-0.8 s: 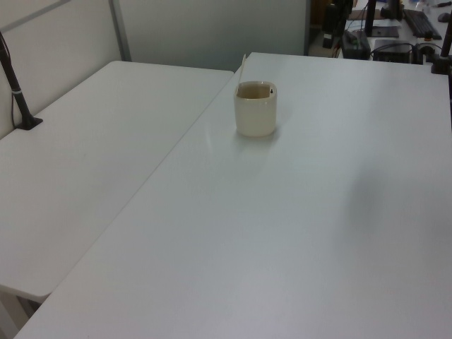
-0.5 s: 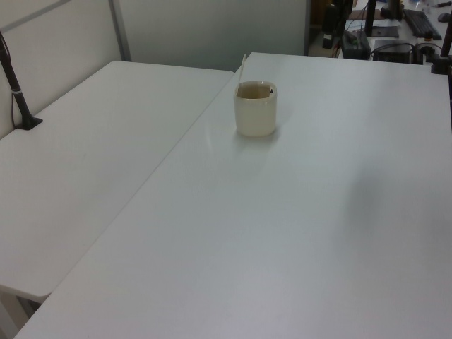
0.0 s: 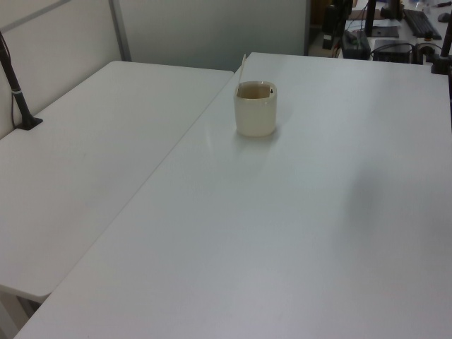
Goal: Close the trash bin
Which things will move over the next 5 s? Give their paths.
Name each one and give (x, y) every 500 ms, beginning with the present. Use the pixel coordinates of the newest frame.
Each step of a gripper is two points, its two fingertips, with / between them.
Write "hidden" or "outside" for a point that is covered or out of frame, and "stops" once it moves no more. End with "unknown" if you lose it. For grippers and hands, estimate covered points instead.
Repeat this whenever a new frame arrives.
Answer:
gripper: (338, 36)/(327, 48) (338, 36)/(327, 48) (337, 38)/(327, 51) (335, 41)/(326, 54) (301, 47)/(296, 52) (259, 40)/(257, 40) (237, 38)/(237, 38) (231, 47)/(231, 47) (231, 54)/(231, 54) (235, 53)/(235, 53) (238, 60)/(237, 60)

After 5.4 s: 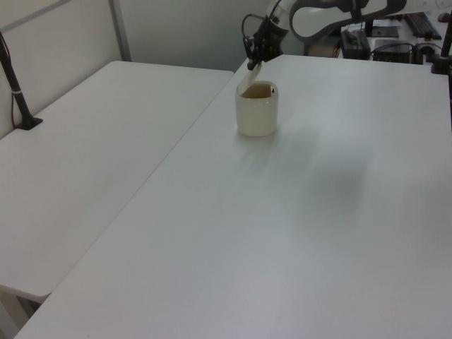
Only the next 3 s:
cream trash bin lid: (249, 78) (257, 89) stops
gripper: (250, 69)/(250, 69) (261, 89)/(261, 89) (261, 89)/(261, 89) (277, 74)/(265, 73) (323, 33)/(298, 34) (339, 32)/(322, 39) (337, 37)/(326, 49)

